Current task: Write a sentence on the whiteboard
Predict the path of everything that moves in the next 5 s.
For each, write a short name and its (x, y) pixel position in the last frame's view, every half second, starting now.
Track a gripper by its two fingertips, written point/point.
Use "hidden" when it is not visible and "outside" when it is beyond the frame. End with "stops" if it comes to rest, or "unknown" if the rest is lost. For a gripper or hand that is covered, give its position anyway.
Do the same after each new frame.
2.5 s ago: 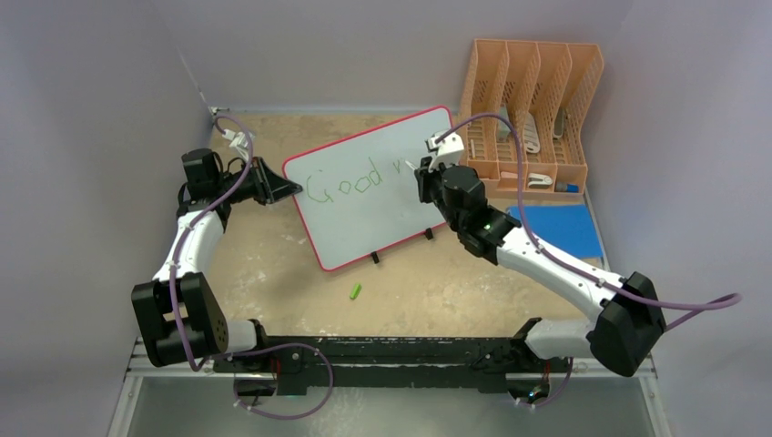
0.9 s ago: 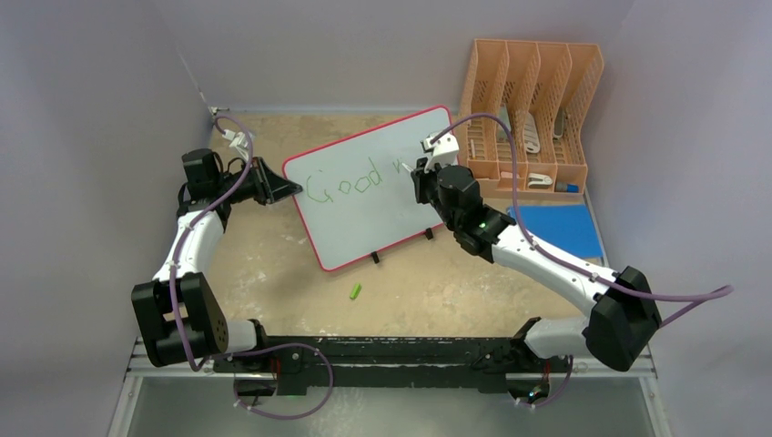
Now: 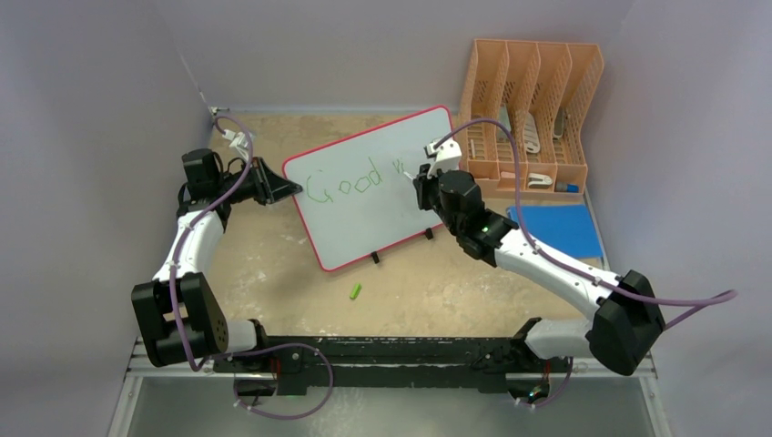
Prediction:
white marker with green ink: (417, 183) (419, 182) (420, 178) (422, 173) (420, 168) (418, 164) (417, 163) (417, 163) (419, 169) (421, 177) (423, 179)
robot's right gripper: (416, 178)/(419, 177) (418, 175)/(421, 174) (419, 173)/(422, 172) (421, 168)/(425, 167) (419, 164)/(422, 163) (417, 159)/(420, 158) (416, 158)/(420, 157) (416, 158)/(419, 158) (419, 165)/(422, 164) (421, 173)/(424, 172) (422, 175)/(425, 174)

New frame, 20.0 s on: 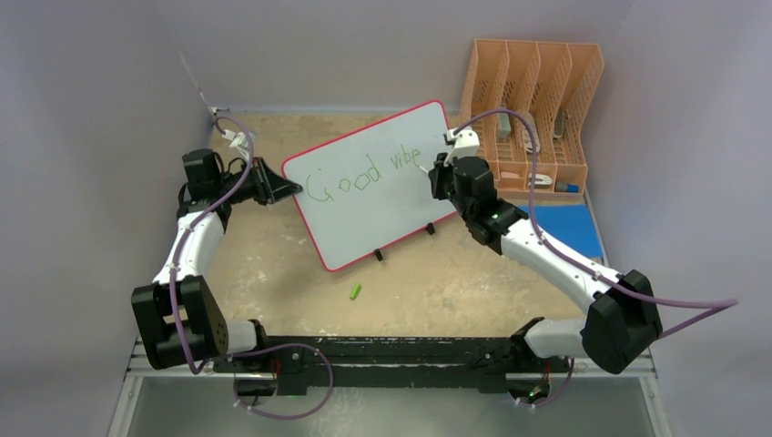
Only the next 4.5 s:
white marker with green ink: (433, 176) (435, 175) (440, 168) (442, 166) (445, 164) (444, 164) (443, 164) stops
robot's right gripper: (432, 171)/(435, 170) (435, 169)/(438, 169) (439, 162)/(442, 162) (443, 160)/(446, 159) (445, 159)/(448, 159) (443, 159)/(446, 159) (441, 159)/(444, 159) (441, 158)/(444, 158) stops

